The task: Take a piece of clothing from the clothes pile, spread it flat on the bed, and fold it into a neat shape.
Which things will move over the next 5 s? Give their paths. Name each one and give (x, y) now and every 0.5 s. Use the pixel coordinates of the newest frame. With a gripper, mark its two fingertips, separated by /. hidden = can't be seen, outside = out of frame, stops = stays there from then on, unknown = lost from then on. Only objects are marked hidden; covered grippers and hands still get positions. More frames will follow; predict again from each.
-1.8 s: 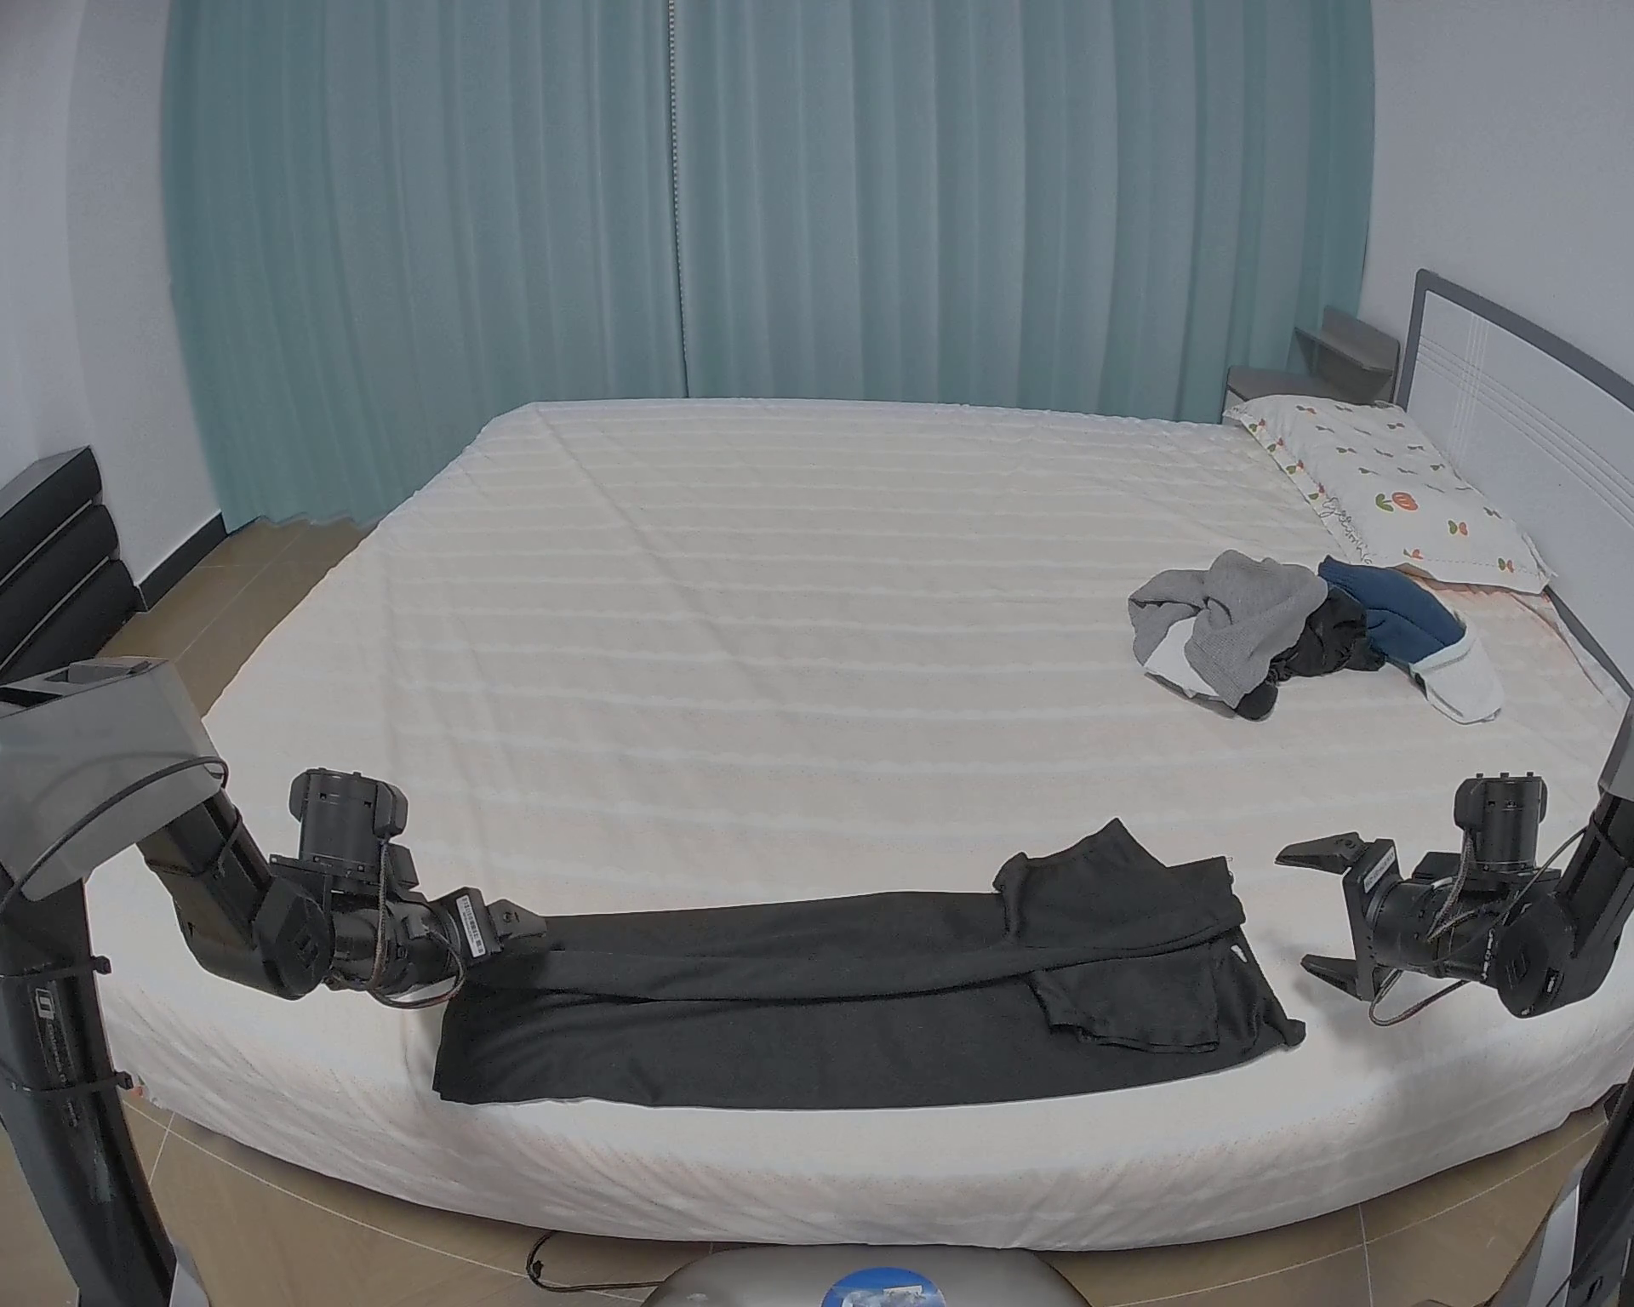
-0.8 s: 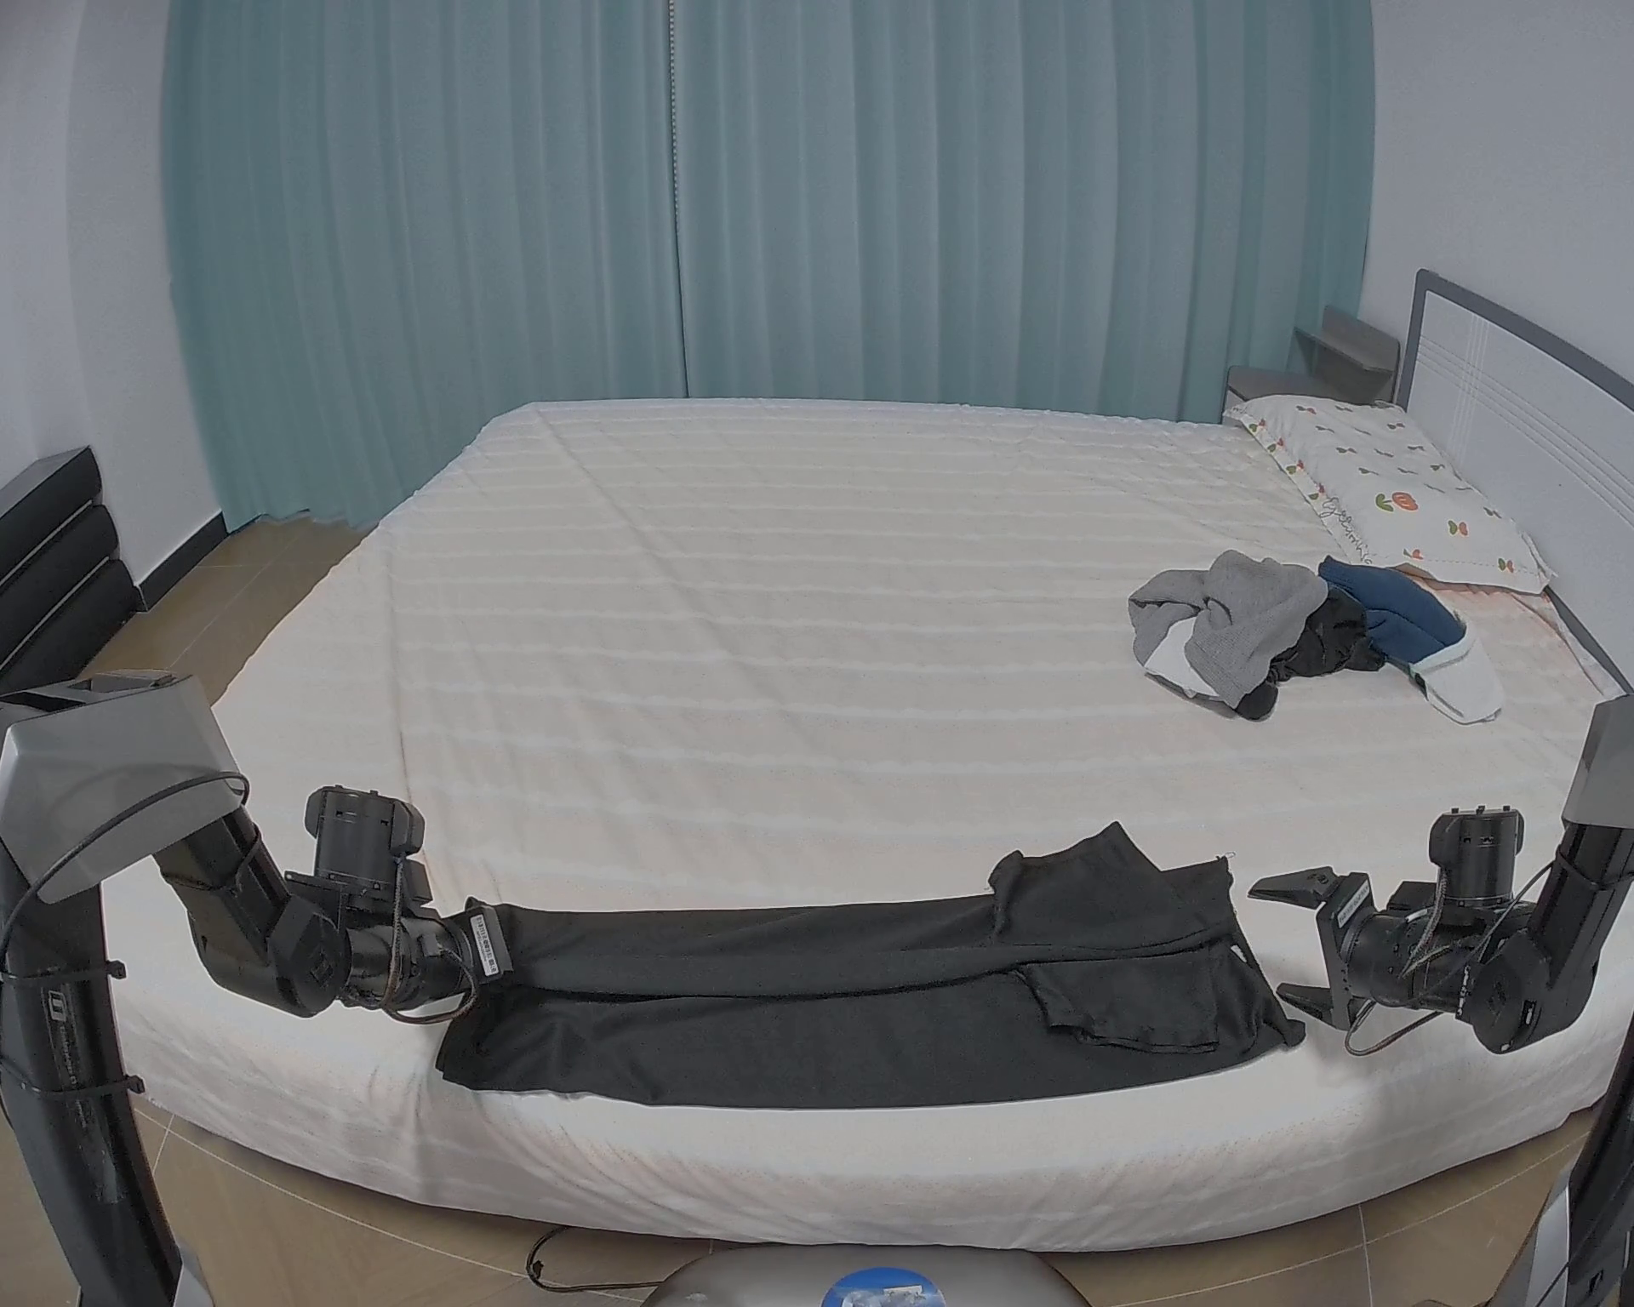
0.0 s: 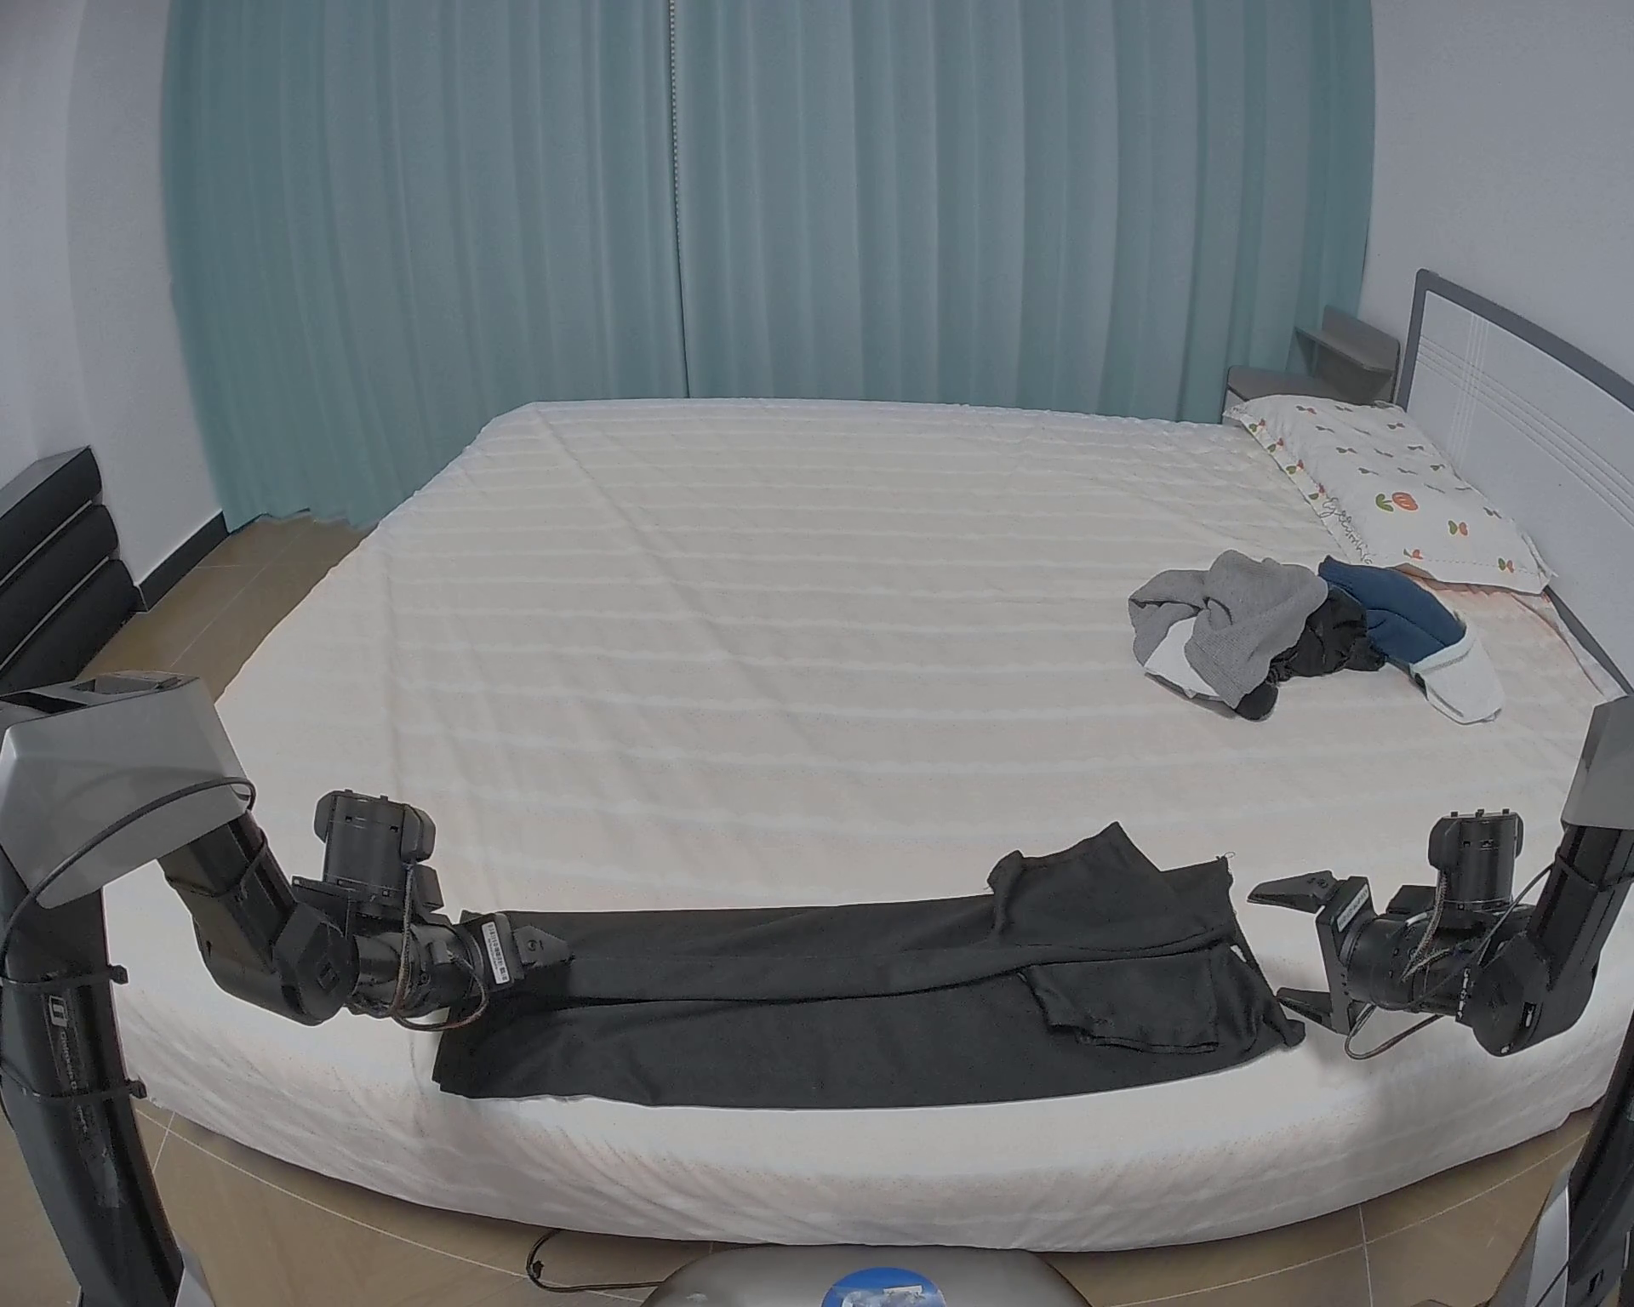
black T-shirt: (883, 990) (883, 990) (883, 990) (886, 967) (888, 937) (872, 938) (814, 942) (776, 945) (738, 948) (715, 950) (723, 950)
robot's left gripper: (469, 981)/(565, 953) (513, 970)/(527, 967) (508, 949)/(517, 947) (509, 947)/(518, 945) (525, 908)/(533, 904) (558, 889)/(567, 884) (626, 822)/(636, 817) (731, 782)/(742, 777) (800, 834)/(827, 825) (737, 851)/(858, 791) (601, 919)/(697, 832)

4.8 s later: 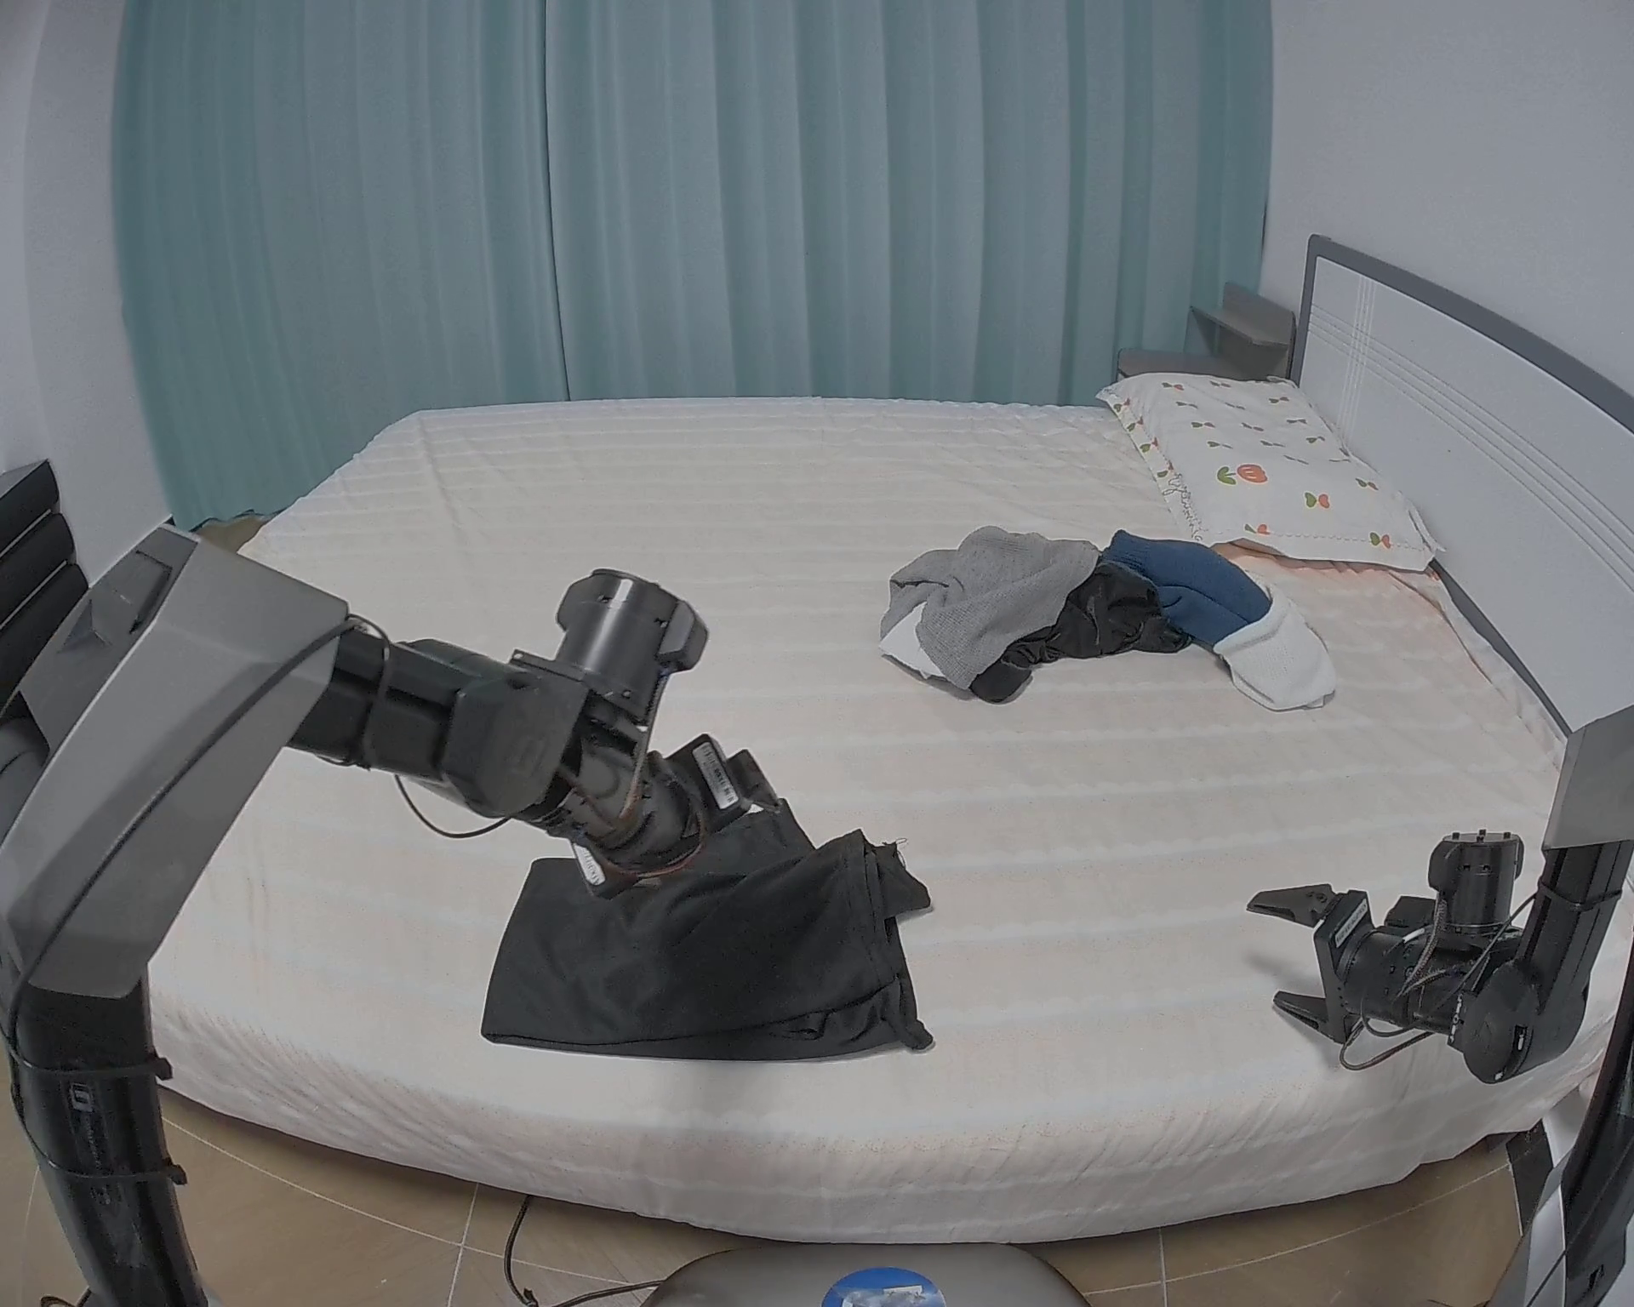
black T-shirt: (715, 950) (735, 950) (823, 957) (894, 962) (894, 962) (894, 962) (894, 962) (894, 962) (894, 962) (884, 962) (844, 965)
robot's left gripper: (647, 885)/(757, 812) (571, 906)/(644, 805) (551, 954)/(617, 855) (554, 972)/(622, 877) (556, 972)/(623, 877) (556, 971)/(624, 876) (554, 971)/(620, 875) (553, 969)/(619, 872) (554, 962)/(617, 862) (567, 957)/(628, 855) (581, 959)/(645, 859)
robot's right gripper: (1252, 895)/(1276, 986) (1172, 889)/(1211, 970) (1077, 859)/(1130, 933) (1065, 876)/(1131, 930) (1023, 896)/(1093, 945) (1047, 925)/(1069, 939) (1089, 951)/(1093, 953) (1121, 987)/(1125, 989) (1084, 968)/(1154, 1000) (1085, 922)/(1149, 977) (1083, 907)/(1146, 964)

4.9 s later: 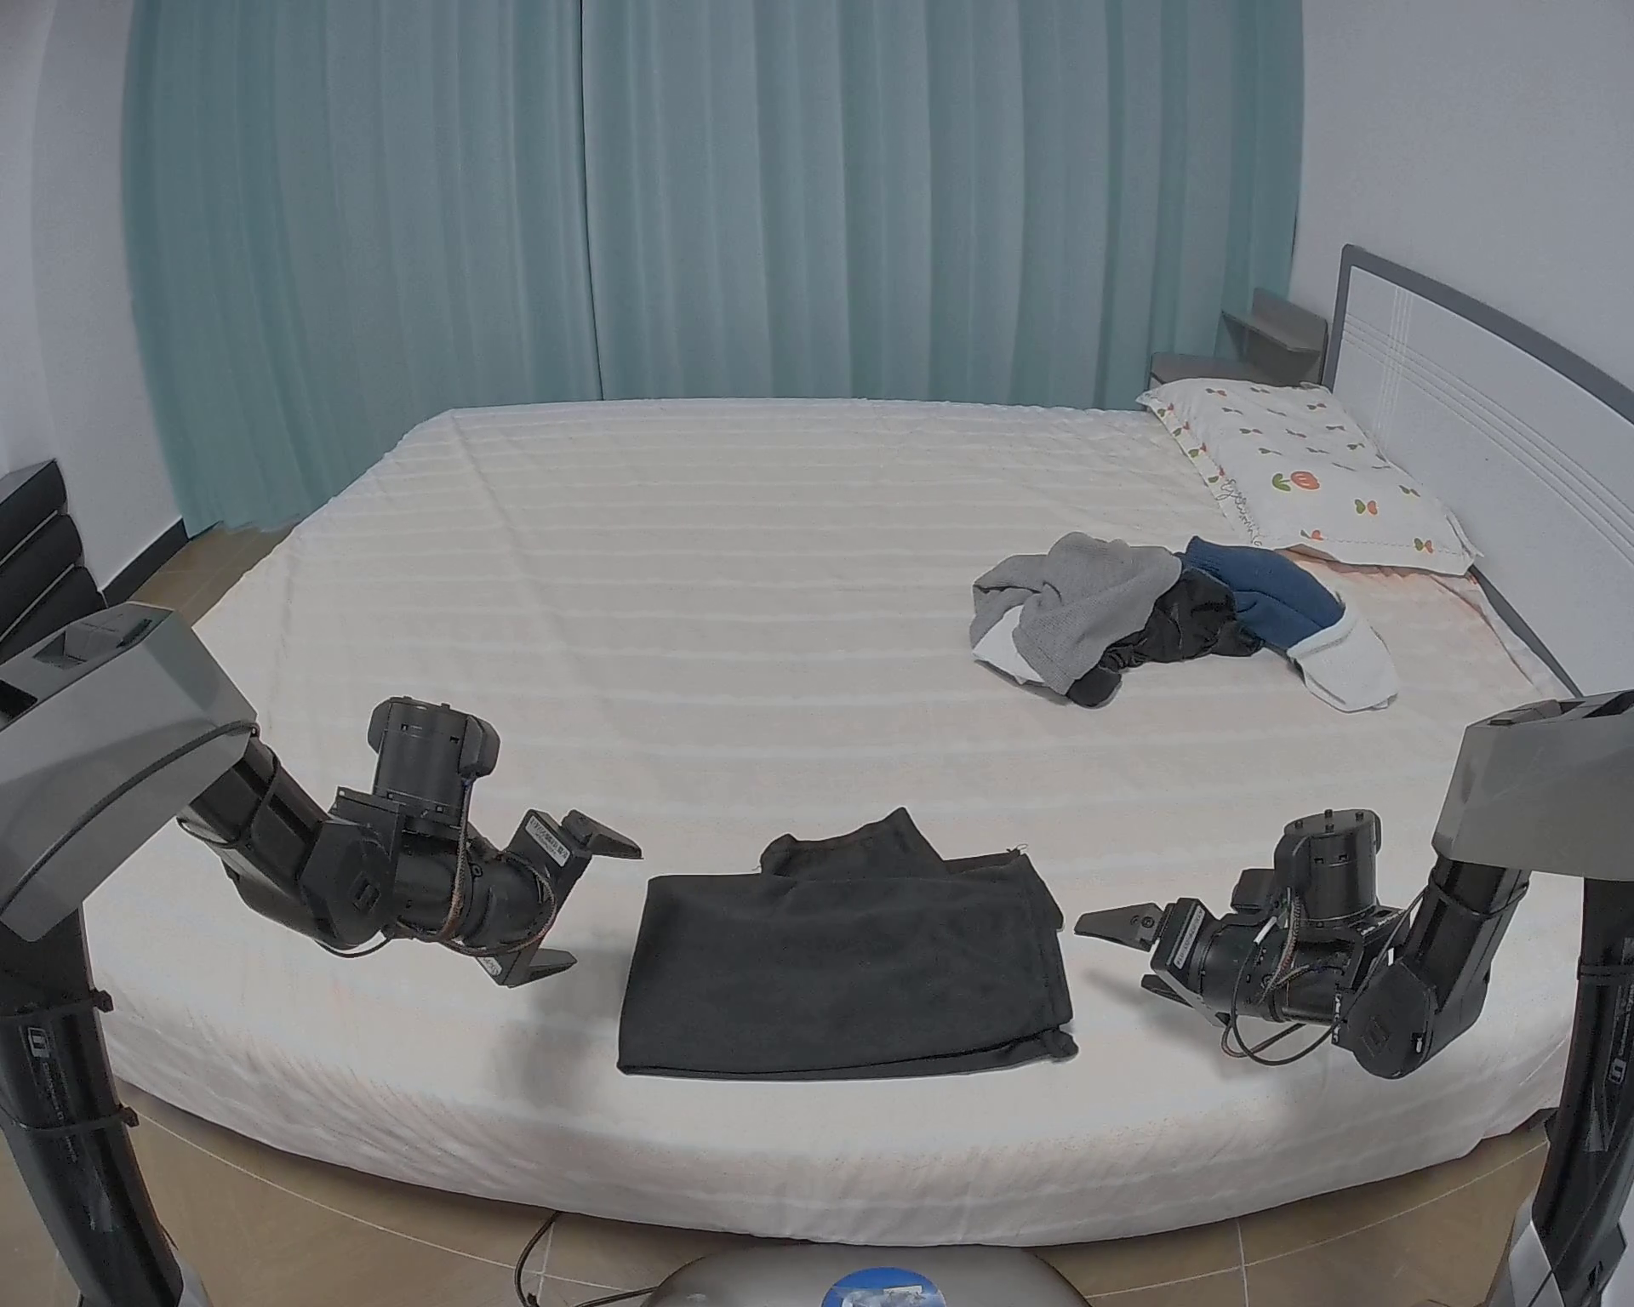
robot's left gripper: (574, 957)/(636, 855) (584, 942)/(655, 851) (597, 919)/(677, 843) (603, 930)/(685, 857) (642, 900)/(646, 896) (641, 901)/(645, 897) (641, 901)/(645, 897) (641, 903)/(645, 899) (641, 903)/(645, 899) (641, 902)/(645, 898) (614, 926)/(669, 876)
robot's right gripper: (1085, 910)/(1148, 967) (1063, 886)/(1124, 946) (999, 832)/(1062, 892) (961, 843)/(1029, 893) (1005, 868)/(1008, 870) (1021, 849)/(1024, 851) (1013, 843)/(1031, 857) (1008, 903)/(1084, 939) (1043, 981)/(1050, 983) (1054, 997)/(1061, 998) (1026, 935)/(1105, 972)

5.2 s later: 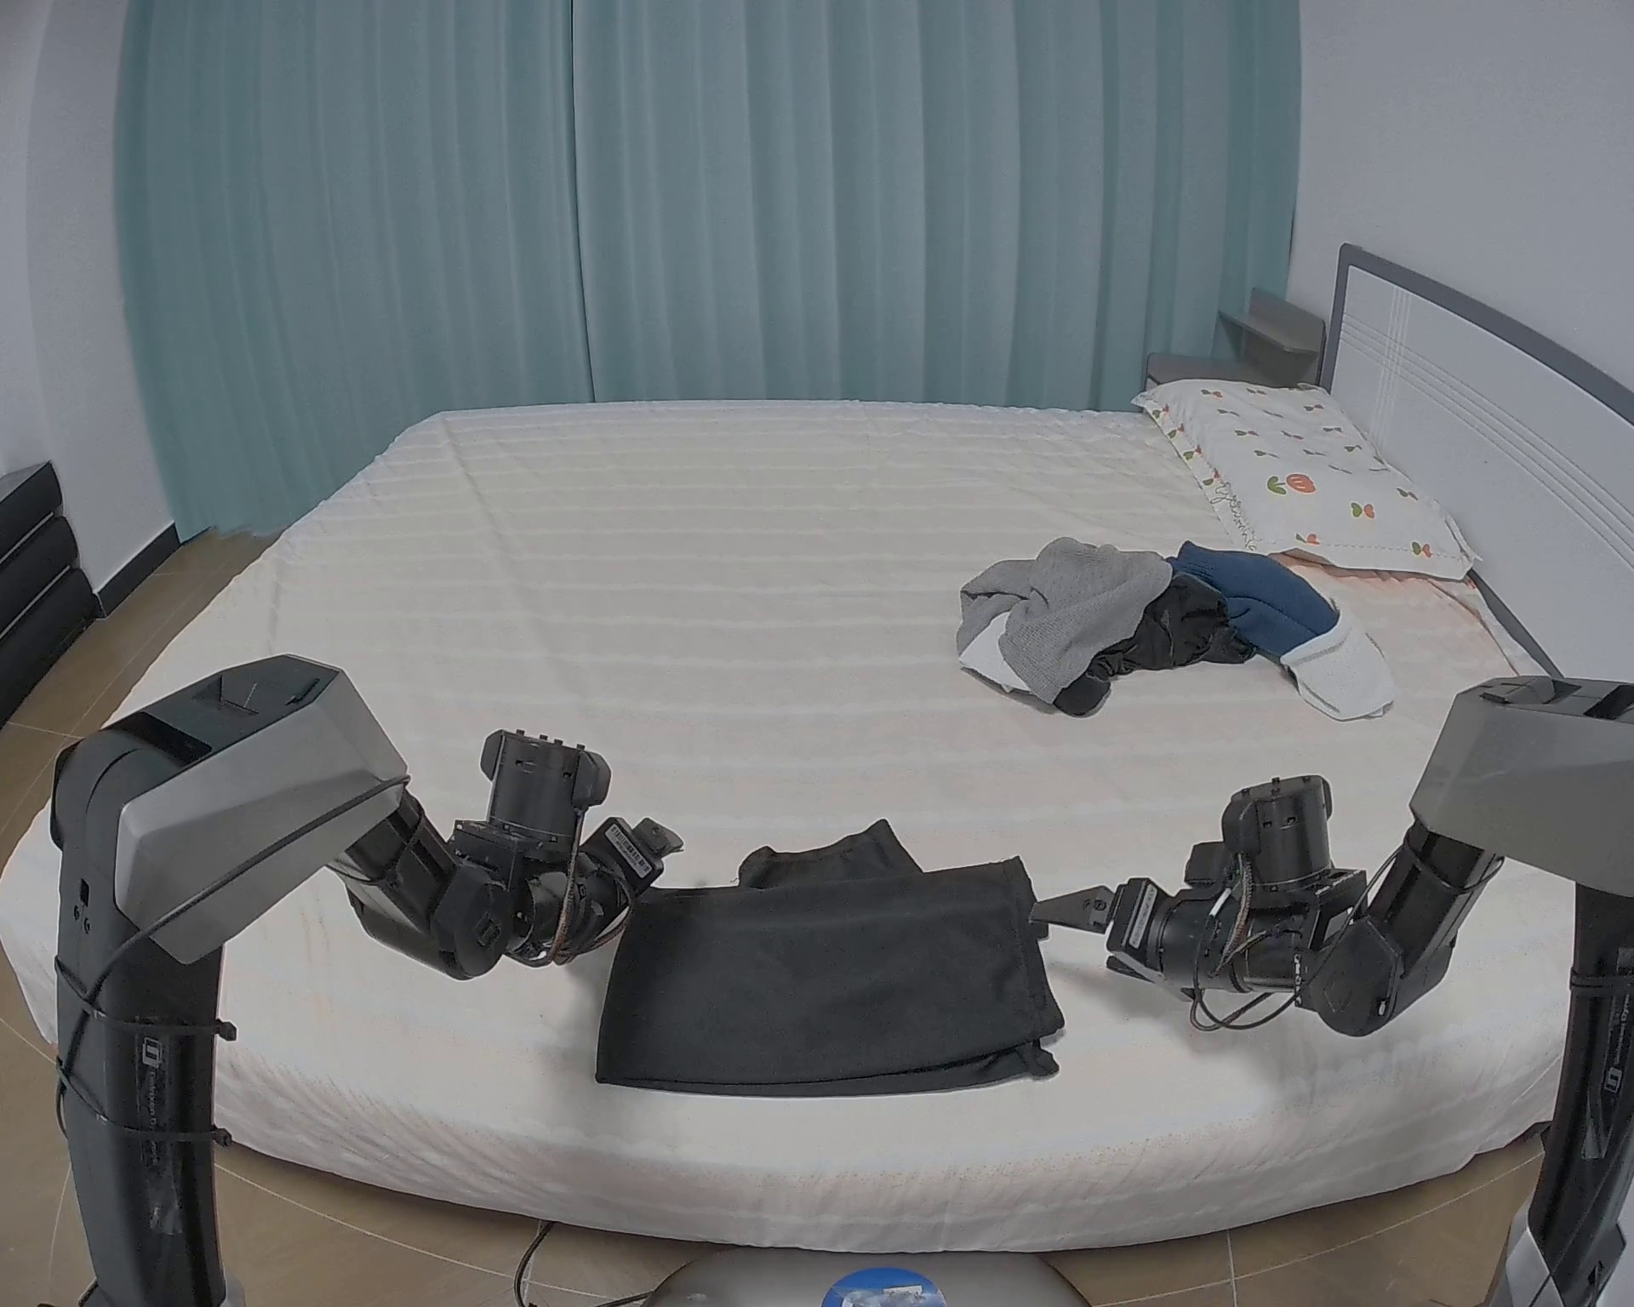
robot's left gripper: (596, 920)/(674, 845) (614, 935)/(703, 888) (619, 958)/(706, 916) (650, 951)/(659, 947) (644, 941)/(653, 937) (636, 933)/(644, 929) (625, 930)/(634, 926) (623, 930)/(631, 925) (618, 928)/(627, 924) (621, 928)/(629, 923) (581, 957)/(668, 906)
robot's right gripper: (1044, 892)/(1115, 945) (1081, 836)/(1131, 908) (1085, 841)/(1133, 913) (1081, 852)/(1130, 924) (1076, 858)/(1126, 929) (1071, 861)/(1122, 932) (1072, 862)/(1123, 932) (1069, 864)/(1120, 934) stops

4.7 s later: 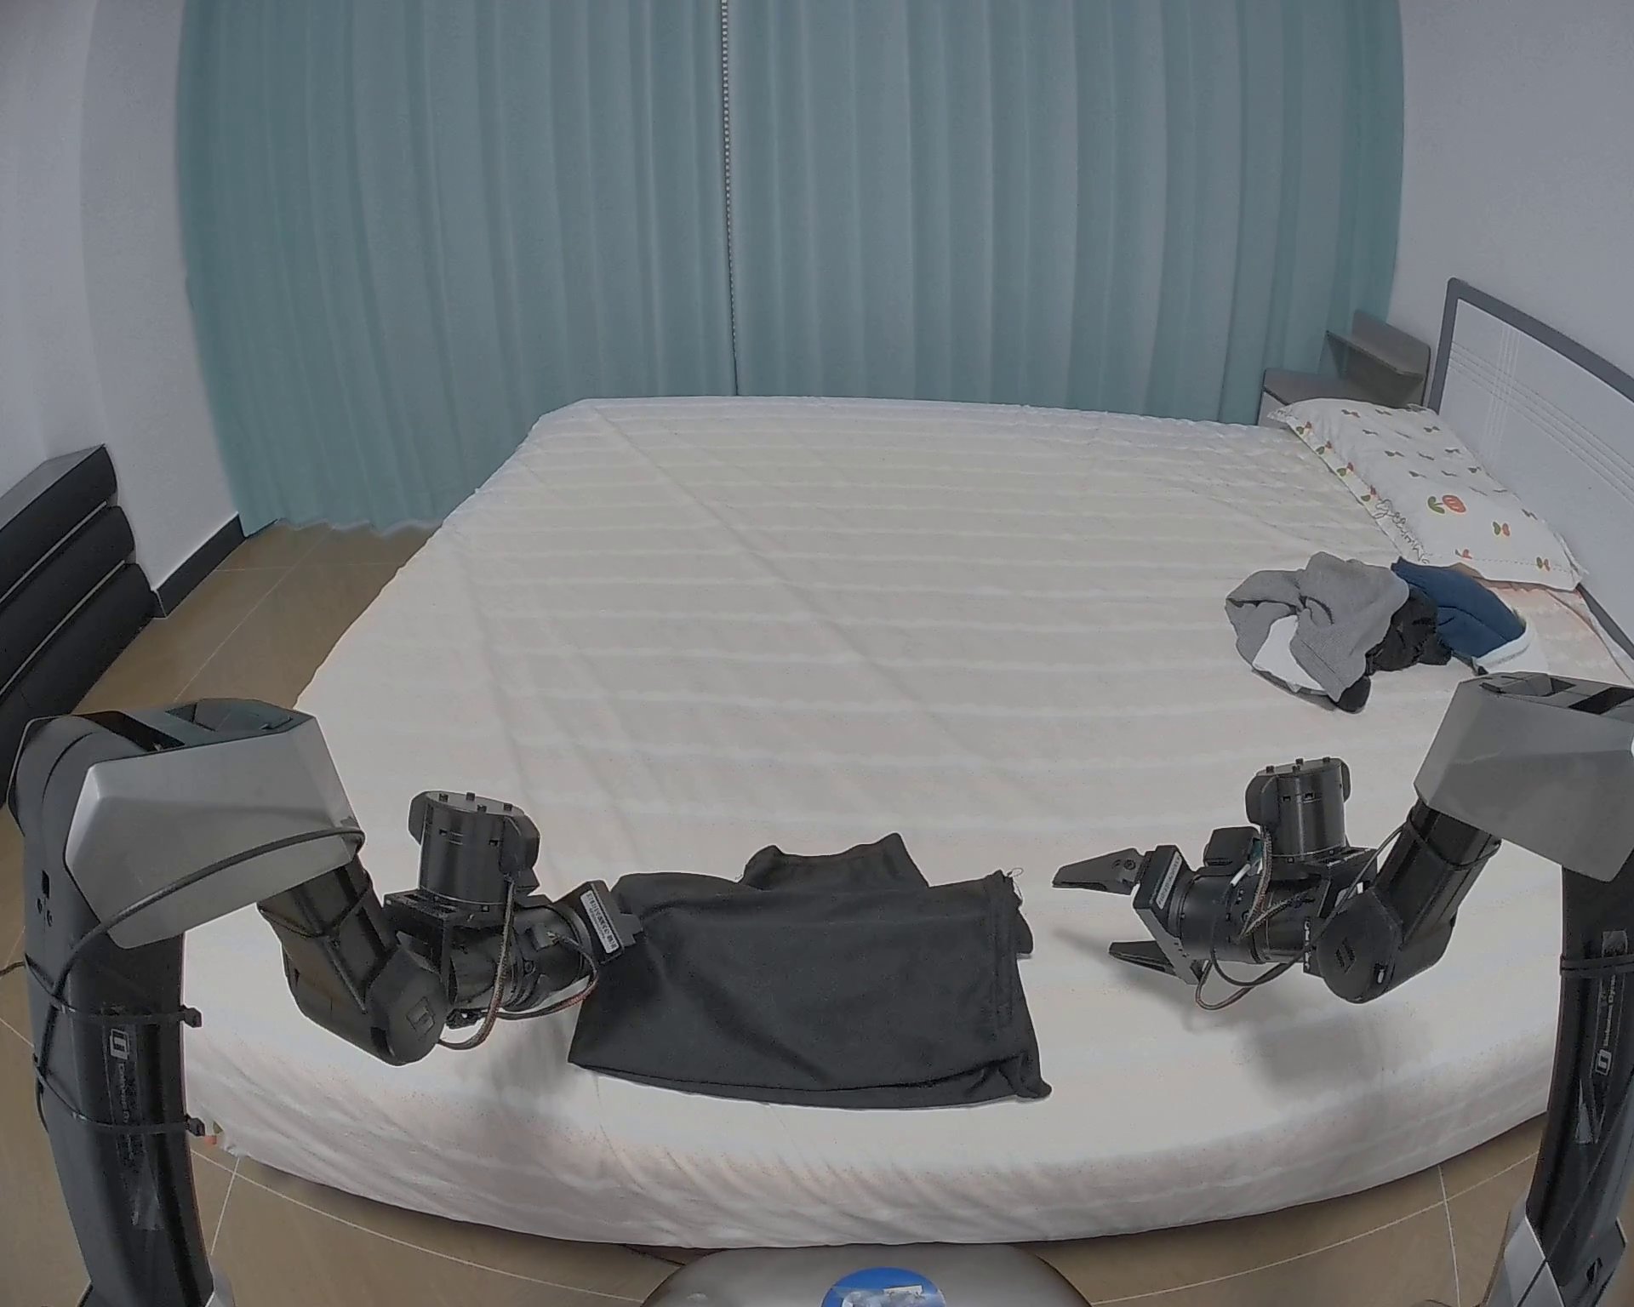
robot's left gripper: (615, 937)/(637, 924) (576, 956)/(661, 903) (534, 933)/(619, 871) (407, 840)/(500, 772) (206, 850)/(299, 790) outside/(54, 900) outside outside outside/(37, 1036) (44, 1066)/(153, 1116) (83, 1090)/(201, 1157)
robot's right gripper: (1060, 867)/(1114, 936) (1060, 867)/(1114, 936) (1065, 870)/(1130, 934) (1152, 787)/(1225, 852) (1369, 844)/(1441, 864) (1527, 1058)/(1598, 1012) (1581, 1081)/outside (1578, 1040)/outside (1562, 1066)/outside (1572, 1063)/outside (1541, 1092)/outside

